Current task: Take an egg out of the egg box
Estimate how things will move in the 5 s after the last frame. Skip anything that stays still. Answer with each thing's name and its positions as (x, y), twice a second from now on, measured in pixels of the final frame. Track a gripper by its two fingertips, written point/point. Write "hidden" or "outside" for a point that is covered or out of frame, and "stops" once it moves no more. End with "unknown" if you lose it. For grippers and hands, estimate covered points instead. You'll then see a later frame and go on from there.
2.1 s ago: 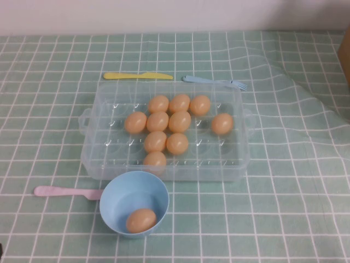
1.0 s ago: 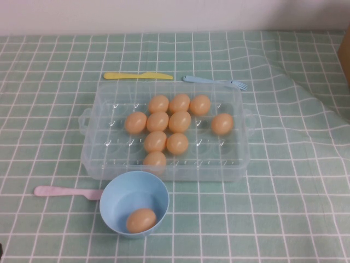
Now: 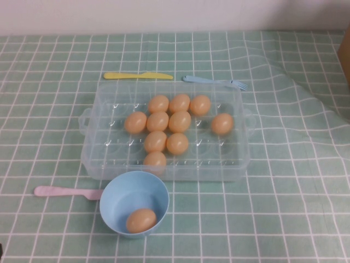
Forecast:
robot's right gripper: outside (336, 198)/(336, 198) (239, 137)/(241, 134) (219, 139)/(219, 112) (219, 130)/(220, 105) (220, 133)/(222, 109) (223, 132)/(224, 108) (222, 133)/(223, 110) (221, 132)/(223, 114) (184, 115)/(200, 99) (131, 201)/(145, 180)

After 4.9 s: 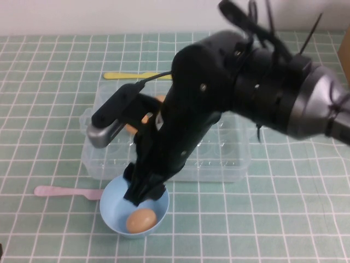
robot's right gripper: (138, 194)/(152, 173) (133, 211)/(146, 191) (128, 206)/(141, 187) (133, 205)/(147, 186) (135, 196)/(152, 176) (193, 192)/(193, 191) (288, 239)/(288, 239) (302, 226)/(302, 226) outside outside outside

